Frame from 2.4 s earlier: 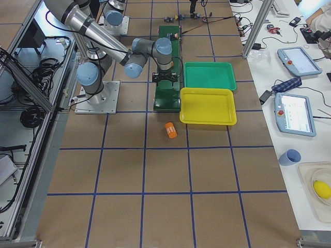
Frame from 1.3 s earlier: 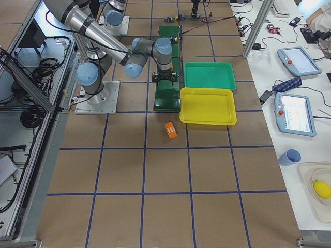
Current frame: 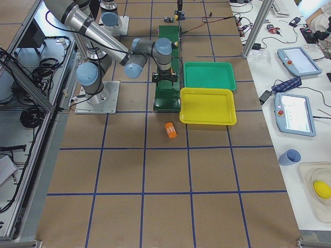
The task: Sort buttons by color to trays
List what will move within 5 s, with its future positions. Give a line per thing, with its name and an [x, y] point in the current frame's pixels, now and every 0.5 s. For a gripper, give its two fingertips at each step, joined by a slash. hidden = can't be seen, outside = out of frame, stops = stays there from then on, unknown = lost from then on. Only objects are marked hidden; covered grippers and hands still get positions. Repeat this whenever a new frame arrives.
orange cylinder: hidden hidden hidden [168, 81] [168, 81] [168, 82] [168, 82] [167, 82] [167, 83] [166, 85] [165, 88]
yellow push button: [173, 45] [173, 47] [173, 48] [173, 50] [173, 52] [173, 54] [173, 56] [173, 58] [173, 60] [173, 62] [173, 64]
green push button: [178, 13] [176, 18] [173, 22] [170, 27] [170, 29] [170, 31] [170, 33] [170, 34] [170, 36] [170, 37] [170, 39]
robot's left gripper: [177, 13]/[178, 15] [172, 20]/[173, 22] [170, 24]/[171, 26] [169, 22]/[170, 26] [172, 11]/[174, 16] outside/[178, 3] [176, 4]/[179, 9] [178, 11]/[181, 16] [178, 15]/[181, 19] [179, 17]/[180, 19] [182, 12]/[183, 14]

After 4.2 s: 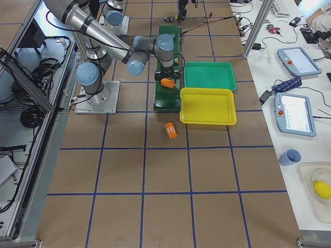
orange cylinder: [167, 83] [166, 86] [165, 89] [166, 92] [168, 94] [168, 97] [168, 100] [168, 103] [168, 106] [171, 110] [173, 115]
yellow push button: [173, 61] [173, 63] [173, 65] [173, 68] [173, 70] [173, 72] [173, 75] [173, 77] [173, 79] stops
yellow push button: [180, 17] [182, 14] [183, 11] [179, 15] [176, 19] [173, 22] [171, 24] [170, 26] [171, 28] [170, 30] [170, 32]
robot's left gripper: [179, 15]/[181, 20] [180, 16]/[181, 18] [182, 11]/[183, 13] [179, 12]/[179, 14] [175, 19]/[175, 22] [173, 22]/[172, 25] [171, 24]/[170, 26] [172, 20]/[171, 25] [175, 8]/[174, 14] [171, 2]/[171, 7] [166, 7]/[165, 13]
robot's right gripper: [161, 83]/[175, 82] [161, 83]/[175, 82] [161, 83]/[175, 82] [161, 83]/[175, 82] [161, 83]/[175, 82] [162, 80]/[175, 84] [165, 76]/[173, 85] [166, 74]/[170, 85] [166, 78]/[168, 88] stops

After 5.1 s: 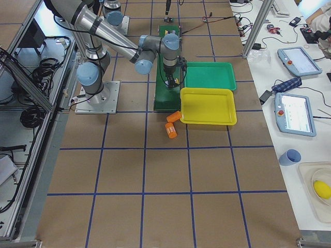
yellow push button: [173, 82] [183, 87] [192, 92] [200, 99] [199, 108] stops
yellow push button: [170, 33] [170, 35] [170, 37] [170, 39] [170, 40] hidden hidden hidden hidden hidden hidden
green push button: [169, 20] [169, 20] [169, 20] [169, 18] [171, 12] hidden hidden hidden hidden hidden hidden
robot's left gripper: [166, 9]/[165, 15] [166, 15]/[165, 20] [167, 18]/[166, 22] [167, 19]/[167, 21] [171, 10]/[170, 13] [175, 8]/[175, 10] [174, 20]/[174, 22] [172, 25]/[172, 27] [171, 20]/[171, 26] [171, 3]/[171, 9] outside
robot's right gripper: [167, 77]/[170, 87] [169, 81]/[171, 86] [185, 86]/[187, 91] [199, 98]/[201, 102] [192, 91]/[197, 101] [181, 79]/[183, 90] [173, 71]/[174, 81] [169, 70]/[170, 80] [169, 70]/[169, 80] [169, 73]/[169, 81] [170, 76]/[170, 80]

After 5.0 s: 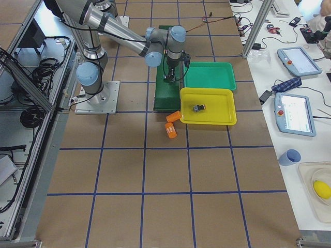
green push button: [169, 79] [183, 79] [197, 80] stops
yellow push button: hidden hidden [170, 57] [170, 59] [170, 61] [170, 63] [170, 66] [170, 69] [170, 71] [170, 73] [174, 73]
robot's right gripper: [170, 76]/[170, 80] [188, 72]/[188, 77] [200, 71]/[201, 75] [198, 67]/[200, 77] [187, 64]/[190, 73] [176, 66]/[178, 76] [170, 69]/[171, 80] [170, 70]/[170, 80] [170, 66]/[170, 76] [170, 67]/[170, 76] [171, 71]/[171, 76]

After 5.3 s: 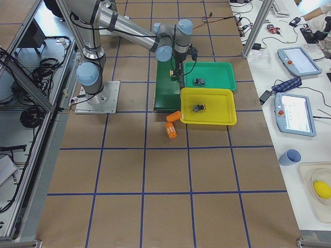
yellow push button: [176, 73] [187, 86] [197, 99] stops
green push button: hidden hidden hidden hidden [173, 61] [173, 63] [173, 65] [173, 67] [173, 68] [172, 70] [177, 69]
robot's right gripper: [176, 71]/[177, 75] [194, 83]/[196, 88] [196, 90]/[198, 96] [184, 75]/[187, 86] [168, 69]/[169, 80] [168, 67]/[169, 78] [168, 67]/[169, 77] [169, 65]/[170, 75] stops

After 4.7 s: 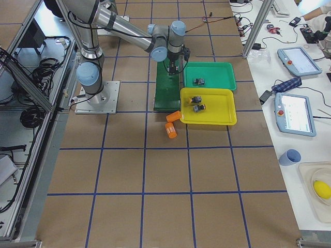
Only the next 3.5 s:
green push button: [172, 70] [180, 68] [188, 65] [194, 66] [196, 69] stops
robot's right gripper: [170, 66]/[170, 75] [170, 68]/[170, 73] [180, 66]/[180, 70] [195, 63]/[195, 67] [194, 60]/[195, 69] [186, 50]/[187, 59] [173, 32]/[173, 42] [167, 27]/[167, 36]

